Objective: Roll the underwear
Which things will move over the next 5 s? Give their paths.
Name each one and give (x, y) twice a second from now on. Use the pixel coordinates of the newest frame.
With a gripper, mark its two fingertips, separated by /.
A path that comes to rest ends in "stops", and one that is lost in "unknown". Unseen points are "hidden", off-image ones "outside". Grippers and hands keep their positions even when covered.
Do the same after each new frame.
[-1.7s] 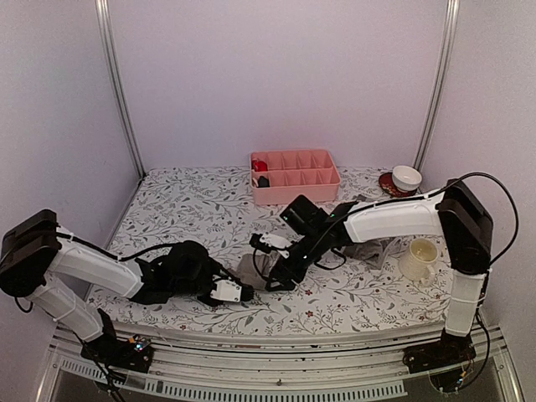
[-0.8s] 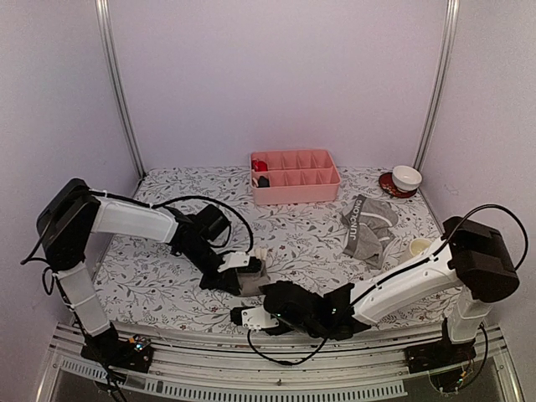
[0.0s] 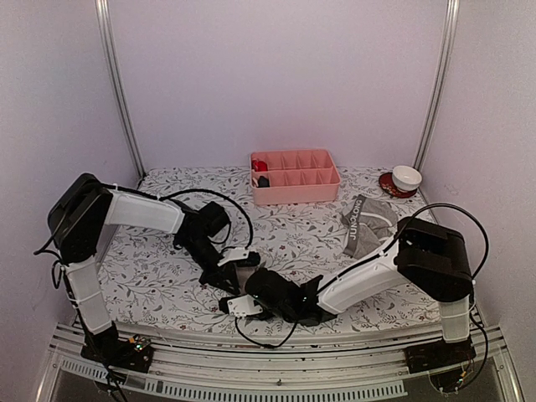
robot's left gripper: (238, 292)/(238, 293) (227, 259)/(225, 283) (199, 245)/(205, 278) (218, 280)/(217, 308) (228, 276)/(227, 293) (227, 287)/(226, 288) (234, 292)/(234, 293) (235, 292)/(234, 293) (236, 282)/(235, 283) stops
robot's right gripper: (251, 290)/(250, 285) (247, 294)/(247, 292) (240, 295)/(241, 294) (240, 295)/(241, 294) (241, 295)/(241, 294) (240, 294)/(241, 293) (250, 299)/(254, 284) (265, 306)/(269, 274) (257, 311)/(255, 279) (252, 297)/(249, 273) (250, 283)/(249, 270)

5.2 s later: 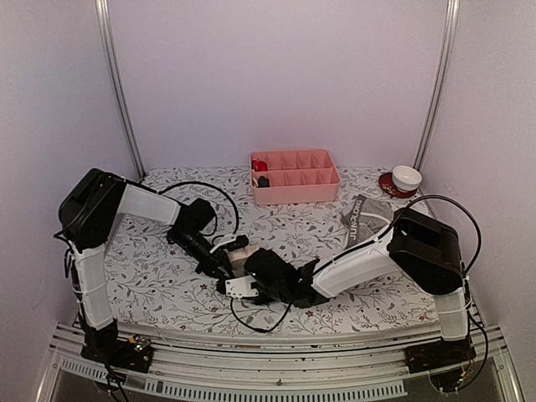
taupe underwear with cream waistband: (246, 267) (241, 269) (240, 274) (238, 279) (238, 281) (238, 281) (238, 281) (240, 281) (243, 281) (245, 280) (247, 276)
robot's left gripper: (234, 279)/(234, 280) (227, 269)/(224, 285) (210, 245)/(210, 277) (214, 264)/(212, 303) (222, 278)/(218, 312) (230, 277)/(228, 301) (232, 282)/(230, 295) (230, 289)/(230, 290) (228, 281)/(228, 283) (231, 284)/(231, 286) (234, 280)/(234, 282)
robot's right gripper: (248, 280)/(248, 272) (246, 279)/(246, 276) (242, 288)/(242, 285) (242, 294)/(243, 291) (241, 296)/(242, 294) (241, 296)/(241, 294) (241, 296)/(241, 294) (241, 299)/(243, 291) (253, 293)/(259, 267) (266, 284)/(274, 252) (260, 262)/(271, 240)

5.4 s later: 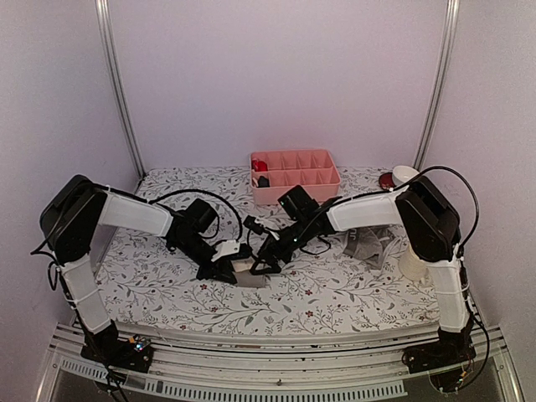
taupe underwear with cream waistband: (249, 273) (249, 274) (249, 274) (254, 252) (262, 213) (271, 173) (277, 161) (281, 171) (281, 190) (286, 216) (271, 197)
pink divided organizer box: (295, 177) (295, 177) (295, 177) (295, 177) (295, 177) (295, 177) (295, 177) (294, 179) (292, 196) (297, 219) (297, 219)
robot's left gripper: (235, 279)/(234, 281) (235, 279)/(234, 281) (234, 279)/(234, 280) (222, 258)/(222, 283) (209, 227)/(217, 259) (203, 216)/(216, 246) (196, 211)/(213, 240) stops
robot's right gripper: (252, 272)/(259, 256) (247, 282)/(252, 266) (246, 277)/(247, 272) (249, 274)/(249, 272) (273, 197)/(275, 196) (281, 144)/(284, 143) (283, 165)/(285, 165) (285, 176)/(288, 175) (286, 197)/(288, 196) (289, 211)/(293, 211) (271, 203)/(274, 202)

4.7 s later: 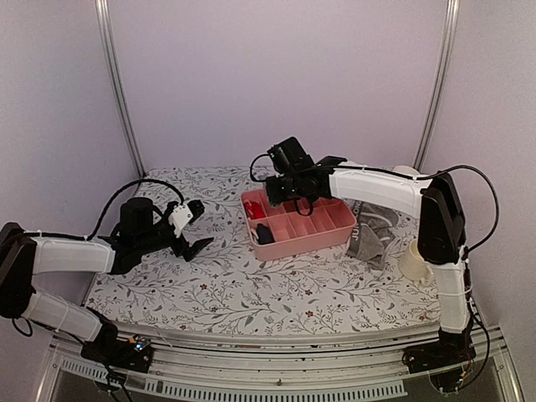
taupe underwear with cream waistband: (271, 192) (271, 202) (271, 206) (272, 206) (272, 206) (272, 206) (272, 206) (272, 206) (272, 206) (265, 192) (253, 168)
pink divided organizer box: (297, 219) (297, 219) (297, 219) (298, 219) (299, 219) (299, 219) (299, 219) (299, 219) (299, 219) (289, 205) (274, 179)
robot's right gripper: (275, 190)/(278, 190) (274, 202)/(277, 201) (274, 208)/(276, 207) (269, 209)/(281, 206) (269, 203)/(286, 196) (278, 199)/(279, 199) (278, 206)/(279, 206) (263, 205)/(290, 190) (316, 256)/(347, 242) (294, 250)/(324, 240) (267, 199)/(295, 193)

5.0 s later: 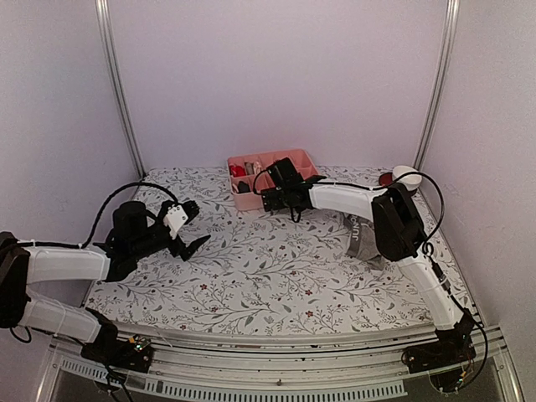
gray underwear with lettered waistband: (371, 231) (371, 231) (371, 231) (371, 231) (363, 234) (328, 248) (302, 265) (291, 272) stops
robot's left gripper: (191, 207)/(209, 237) (191, 207)/(210, 237) (192, 210)/(211, 240) (193, 210)/(211, 240) (192, 208)/(210, 239) (192, 209)/(210, 239) (194, 213)/(211, 244) (217, 193)/(231, 222) (262, 210)/(272, 232) (270, 209)/(280, 226) (271, 224)/(278, 234)
robot's right gripper: (267, 199)/(295, 194) (309, 213)/(341, 206) (336, 257)/(362, 249) (339, 255)/(356, 250) (353, 253)/(353, 253) (292, 281)/(292, 281) (245, 320)/(259, 293) (288, 202)/(316, 193) (298, 228)/(324, 222) (304, 213)/(332, 209) (308, 213)/(337, 208)

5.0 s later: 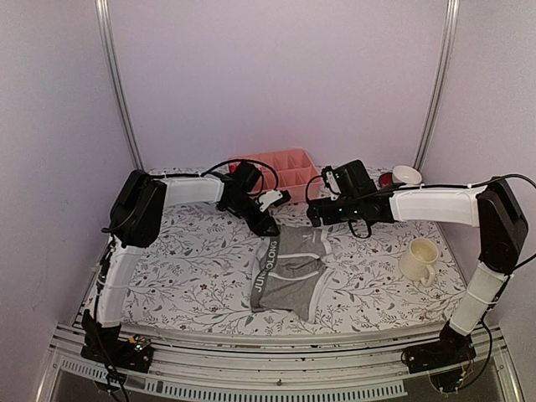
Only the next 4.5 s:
robot's left gripper: (271, 224)/(278, 234) (274, 230)/(274, 230) (268, 225)/(268, 227) (280, 225)/(280, 231) (268, 312)/(267, 312) (254, 207)/(260, 233) (260, 212)/(270, 227) (263, 212)/(272, 223) (269, 227)/(273, 235) (276, 231)/(276, 231)
robot's right gripper: (308, 213)/(337, 208) (305, 224)/(332, 216) (300, 235)/(321, 218) (301, 222)/(320, 198) (345, 207)/(369, 186) (310, 238)/(331, 211) (310, 245)/(331, 218) (306, 252)/(327, 224) stops

